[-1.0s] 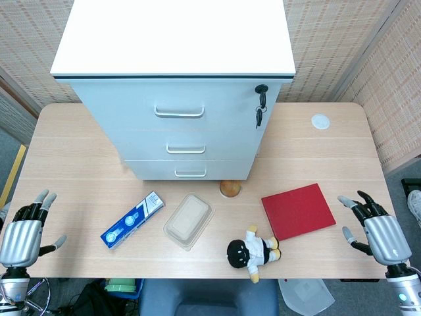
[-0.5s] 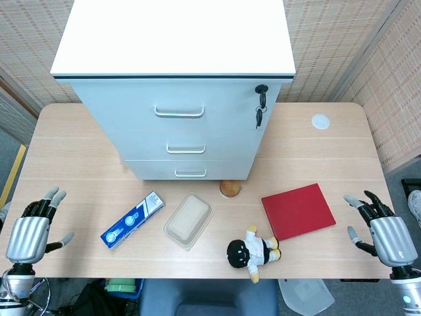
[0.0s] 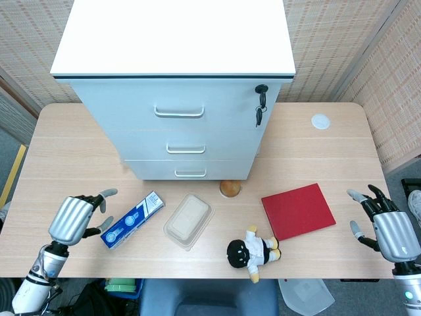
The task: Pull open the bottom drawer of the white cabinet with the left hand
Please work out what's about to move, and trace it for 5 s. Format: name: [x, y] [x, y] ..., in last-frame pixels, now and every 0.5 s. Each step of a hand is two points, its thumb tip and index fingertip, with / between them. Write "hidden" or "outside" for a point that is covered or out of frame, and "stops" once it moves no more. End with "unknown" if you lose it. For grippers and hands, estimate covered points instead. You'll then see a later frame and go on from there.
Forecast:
white cabinet drawer with handle: [189, 167] [189, 167] [189, 167] [189, 167] [189, 167] [189, 171] [189, 174] [189, 178] [189, 182] [189, 185] [189, 188]
left hand: [112, 218]/[116, 191] [145, 204]/[159, 186] [166, 197]/[180, 178] [176, 192]/[189, 174] [179, 189]/[191, 173] [180, 192]/[191, 178] [180, 198]/[191, 184] [179, 204]/[191, 190] [178, 210]/[191, 196] [179, 216]/[192, 203] [180, 223]/[193, 210]
right hand: [352, 223]/[349, 191] [353, 222]/[350, 191] [356, 222]/[352, 191] [360, 224]/[357, 192] [362, 224]/[360, 193] [362, 225]/[360, 194] [361, 225]/[357, 194] [358, 225]/[355, 194] [356, 225]/[352, 194] stops

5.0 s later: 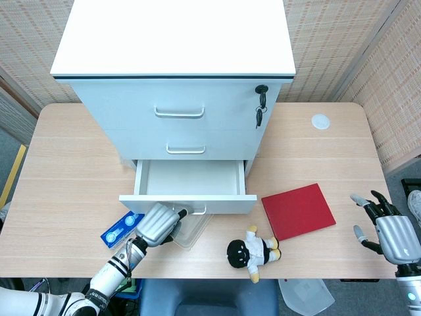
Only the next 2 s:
left hand: [180, 223]/[193, 210] [182, 230]/[195, 217] [182, 236]/[197, 224] [172, 232]/[182, 225] [122, 225]/[126, 222]

